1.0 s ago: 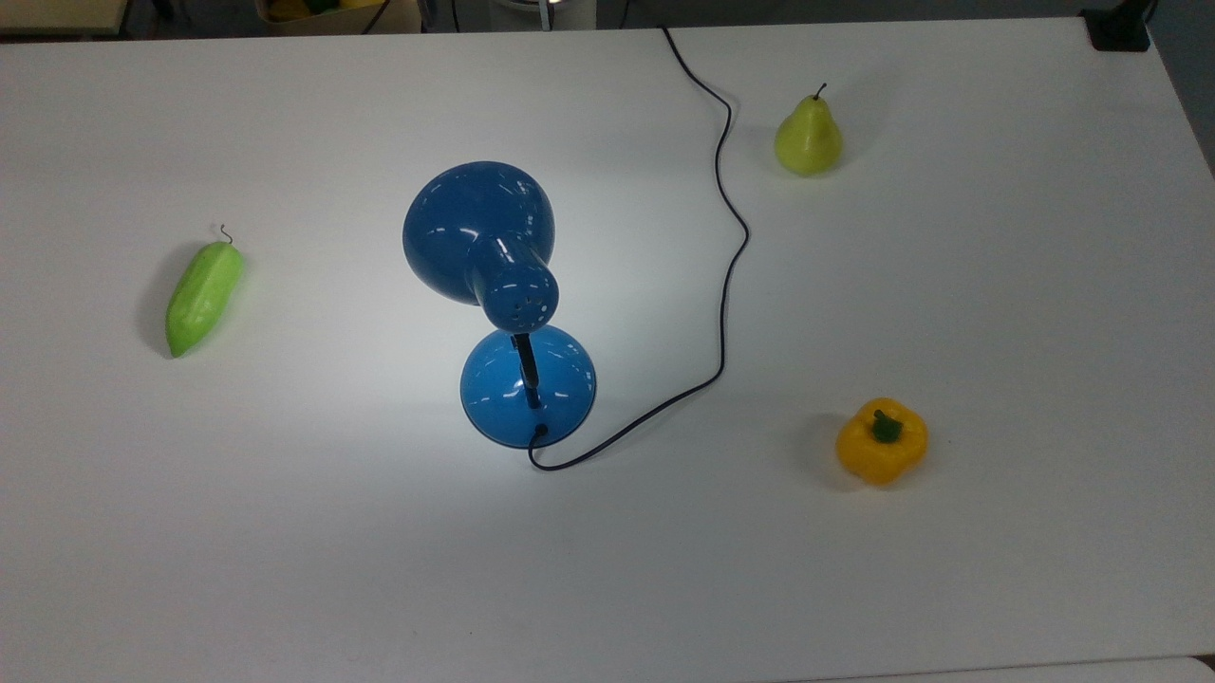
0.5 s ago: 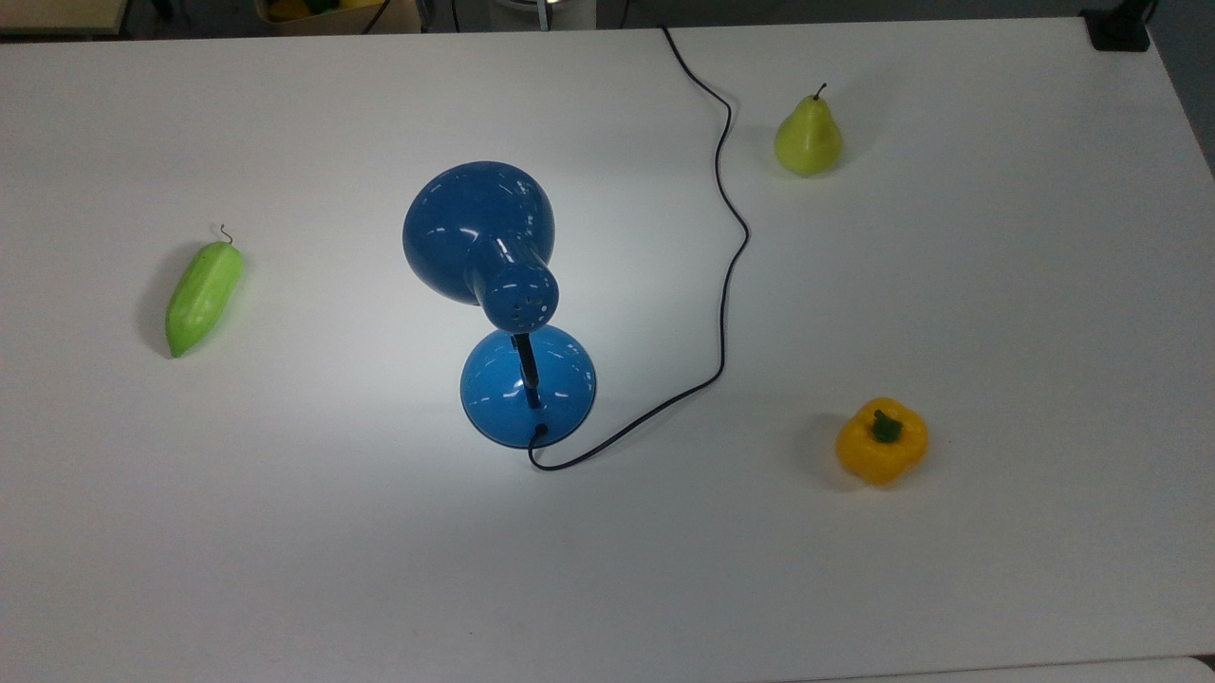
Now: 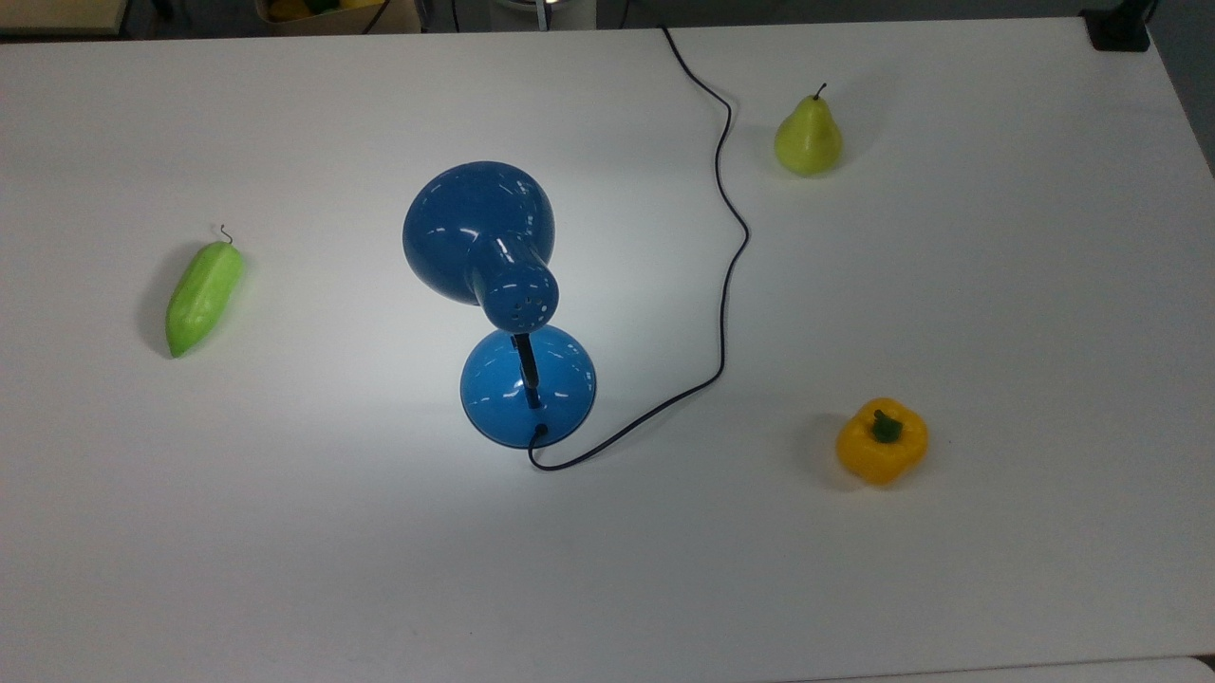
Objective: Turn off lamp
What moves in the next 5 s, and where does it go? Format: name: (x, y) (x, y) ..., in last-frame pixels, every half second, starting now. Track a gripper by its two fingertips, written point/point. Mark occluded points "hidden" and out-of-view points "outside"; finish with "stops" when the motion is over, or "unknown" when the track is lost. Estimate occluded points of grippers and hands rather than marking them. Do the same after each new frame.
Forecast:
two-finger robot gripper: (425, 30)/(545, 28) (447, 36)/(527, 37) (480, 43)/(497, 43) (484, 46)/(494, 46) (487, 52)/(497, 52) (491, 84)/(501, 84) (492, 176)/(502, 176) (495, 242)/(505, 242) (496, 292)/(505, 292) (500, 326)/(510, 326) (507, 341)/(517, 341)

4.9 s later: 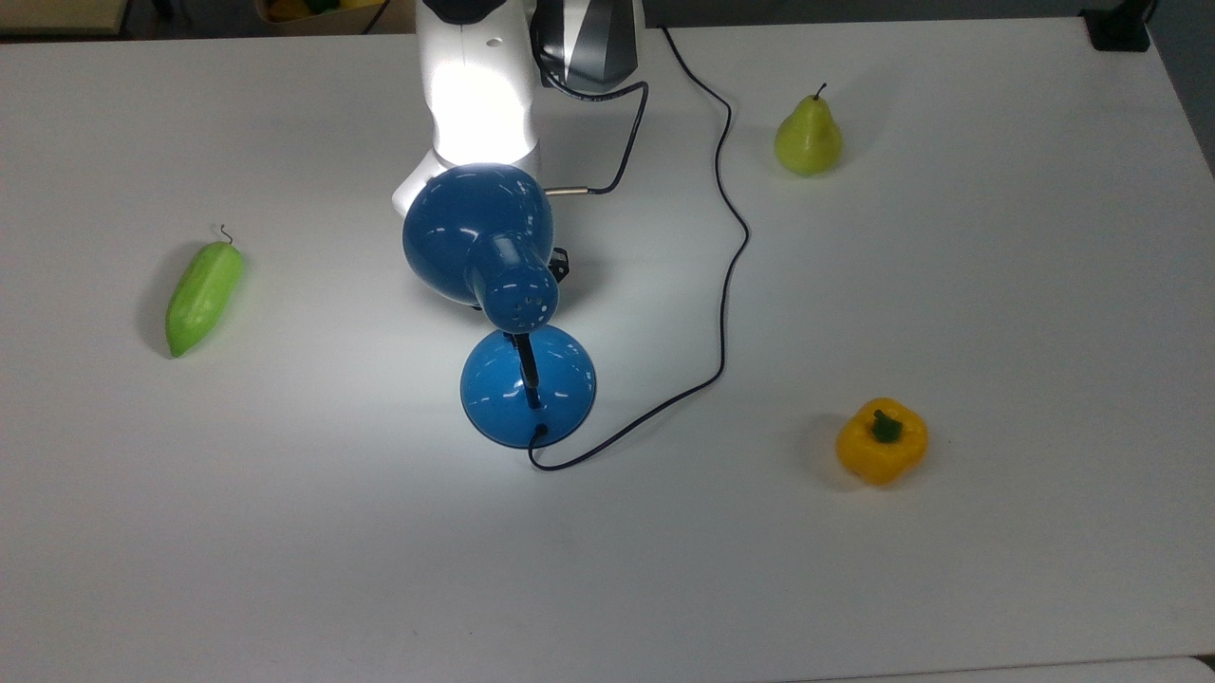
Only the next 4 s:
two-finger robot gripper: (507, 340)/(516, 340) (509, 344)/(519, 344) (511, 347)/(521, 347) (513, 342)/(522, 342) (508, 302)/(527, 301) (485, 193)/(536, 188) (441, 46)/(547, 42) outside (437, 30)/(556, 27)

